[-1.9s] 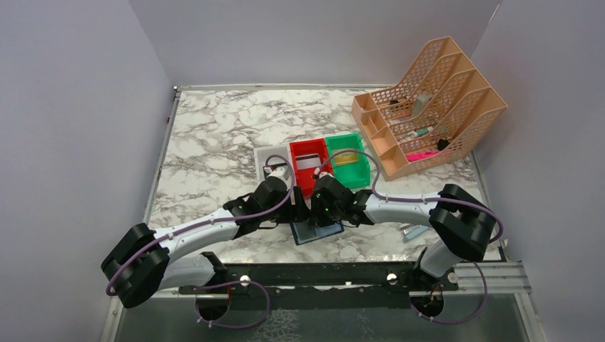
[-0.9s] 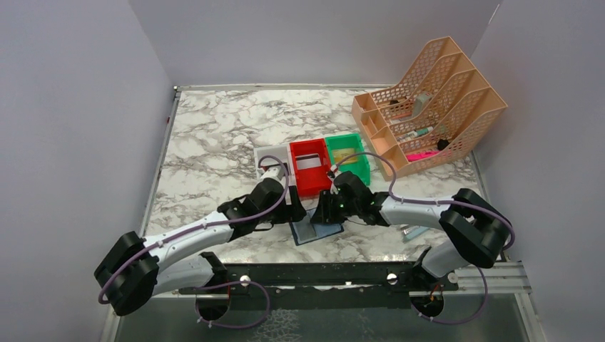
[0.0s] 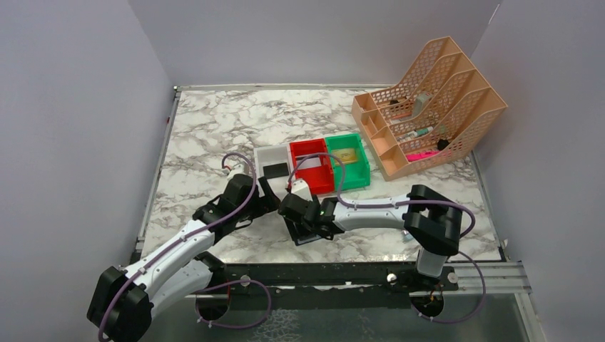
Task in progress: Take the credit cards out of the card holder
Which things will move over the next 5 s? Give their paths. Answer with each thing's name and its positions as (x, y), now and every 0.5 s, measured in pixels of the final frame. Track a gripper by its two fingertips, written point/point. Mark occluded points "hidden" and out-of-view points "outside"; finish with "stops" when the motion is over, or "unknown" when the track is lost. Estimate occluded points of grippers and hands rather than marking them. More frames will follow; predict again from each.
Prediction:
robot's left gripper: (257, 209)/(279, 201) (262, 209)/(284, 201) (270, 209)/(290, 203) (274, 208)/(294, 203) (276, 209)/(296, 204) (270, 206)/(290, 200) (266, 207)/(286, 200) (266, 207)/(286, 200) (276, 207)/(295, 202) (259, 208)/(280, 200) (256, 209)/(277, 200)

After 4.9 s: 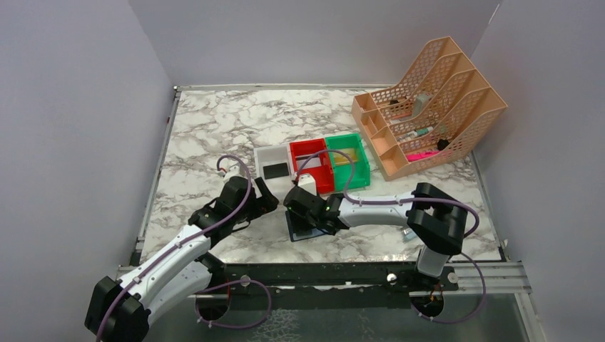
robot's left gripper: (255, 209)/(277, 200) (265, 207)/(286, 200) (288, 209)/(303, 204) (300, 207)/(309, 203) (290, 209)/(301, 203) (290, 215)/(301, 209) (296, 211)/(307, 207) (293, 209)/(305, 206) (301, 211)/(309, 209) (312, 214)/(318, 213) (321, 215)/(330, 212)
robot's right gripper: (293, 224)/(309, 219) (295, 223)/(308, 220) (298, 221)/(308, 221) (300, 219)/(309, 221) (300, 220)/(309, 220) (300, 220)/(309, 221) (300, 220)/(309, 221) (299, 220)/(309, 221) (299, 222)/(309, 223) (305, 225)/(318, 224) (322, 217)/(334, 217)

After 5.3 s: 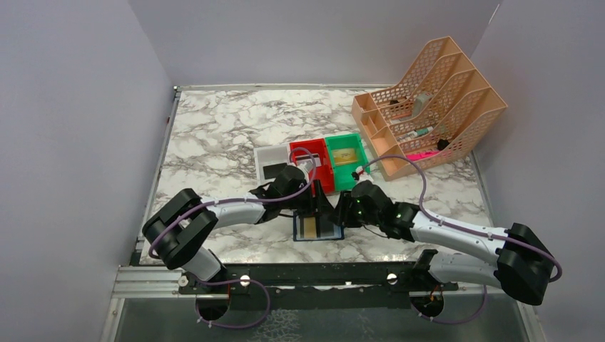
black credit card: (326, 225) (326, 225) (325, 225) (324, 224) (323, 224) (322, 224) (318, 224) (318, 224) (317, 222) (314, 219) (299, 208)
robot's left gripper: (323, 213)/(335, 211) (313, 208)/(327, 206) (316, 216)/(327, 215) (312, 223)/(322, 221) (314, 224)/(317, 224) (316, 224)/(316, 224) (313, 224)/(313, 224) (312, 223)/(312, 223) (316, 224)/(319, 224) (313, 220)/(313, 220) (299, 209)/(299, 209)
robot's right gripper: (329, 217)/(337, 217) (328, 221)/(333, 221) (328, 224)/(332, 225) (325, 223)/(329, 224) (325, 223)/(329, 224) (327, 223)/(331, 224) (331, 223)/(335, 224) (323, 225)/(331, 225) (320, 224)/(326, 225) (323, 223)/(328, 224) (323, 217)/(330, 217)

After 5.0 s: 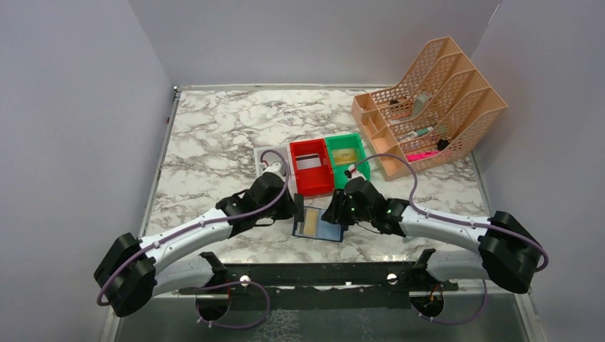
black credit card: (299, 208) (283, 190) (297, 196) (304, 198) (306, 200) (308, 195) (303, 166) hidden hidden hidden hidden
robot's left gripper: (298, 209)/(298, 209) (283, 193)/(283, 193) (298, 199)/(298, 199) (302, 199)/(302, 199) (303, 202)/(303, 202) (278, 187)/(297, 185) (224, 181)/(252, 174) (198, 182)/(226, 172) (186, 182)/(214, 168) stops
robot's right gripper: (322, 217)/(330, 217) (306, 215)/(314, 215) (301, 202)/(307, 202) (309, 203)/(310, 202) (310, 204)/(310, 204) (312, 198)/(312, 198) (306, 170)/(306, 170) (281, 172)/(281, 172) (283, 168)/(283, 168) (281, 169)/(281, 168) (281, 176)/(283, 170)

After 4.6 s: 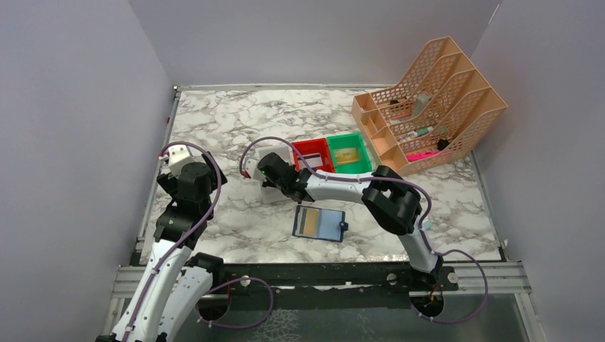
robot's left gripper: (184, 182)/(212, 168) (184, 182)/(212, 168) (187, 181)/(215, 168) (235, 175)/(259, 175) (289, 201)/(300, 207) (295, 217)/(306, 220) (301, 225)/(308, 228) (299, 220)/(308, 222) (301, 218)/(309, 220) (301, 220)/(305, 221) (302, 221)/(303, 221)
robot's right gripper: (281, 170)/(282, 169) (281, 176)/(283, 170) (280, 175)/(285, 169) (313, 219)/(322, 216) (315, 223)/(321, 224) (313, 222)/(317, 223) stops

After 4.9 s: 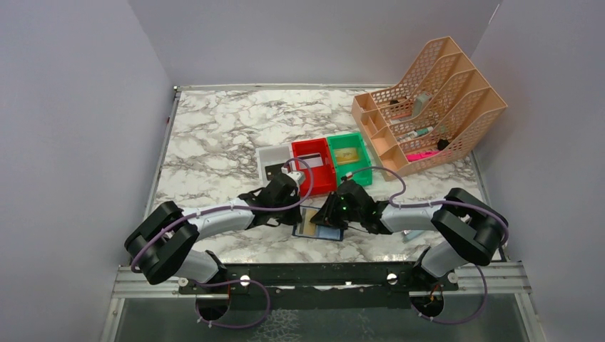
robot's right gripper: (312, 220)/(316, 222) (315, 219)/(321, 221) (317, 218)/(321, 220) (319, 219)/(320, 219) (322, 223)/(322, 223) (323, 223)/(324, 224) (321, 228)/(322, 229) (322, 228)/(322, 228) (325, 228)/(326, 229) (320, 228)/(322, 230) (321, 230)/(321, 230)

